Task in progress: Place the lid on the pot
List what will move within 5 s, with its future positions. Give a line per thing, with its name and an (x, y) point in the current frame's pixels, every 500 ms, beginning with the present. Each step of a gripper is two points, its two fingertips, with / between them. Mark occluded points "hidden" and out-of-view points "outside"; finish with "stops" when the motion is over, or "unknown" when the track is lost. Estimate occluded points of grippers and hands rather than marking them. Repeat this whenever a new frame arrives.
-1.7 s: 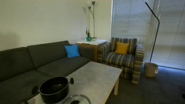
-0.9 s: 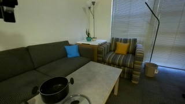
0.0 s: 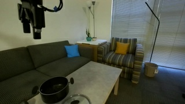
gripper: (39, 39)/(29, 33) (56, 61)/(47, 56) (66, 75)/(58, 69) (67, 75)/(60, 69) (72, 92)/(66, 84) (68, 102)/(61, 93) (72, 97)/(67, 90) (77, 102)/(74, 94) outside/(74, 98) outside/(77, 99) outside/(76, 98)

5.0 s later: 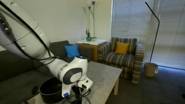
gripper: outside/(76, 98) outside/(77, 96) outside/(73, 99) outside/(72, 98) (73, 103)/(71, 95) outside/(74, 99) outside/(76, 99) outside/(75, 103) outside outside/(75, 103) (78, 103)/(78, 100)

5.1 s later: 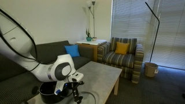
glass lid with black knob: (80, 103) (77, 100) (76, 93) (72, 86) (63, 80) (57, 79) (55, 82) (54, 85) (54, 85) (54, 86) (54, 87)
gripper: (79, 103)/(78, 100) (76, 97)/(76, 94) (76, 89)/(76, 87) (71, 80)/(70, 78) (63, 75)/(62, 74) (55, 72)/(52, 72) (56, 76)/(53, 76) (56, 80)/(52, 79) (56, 81)/(53, 81) (57, 83)/(53, 82) (57, 83)/(53, 83)

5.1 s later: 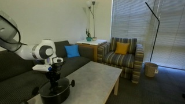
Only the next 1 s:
gripper: (57, 84)/(53, 83) (61, 84)/(53, 83) (60, 79)/(52, 78)

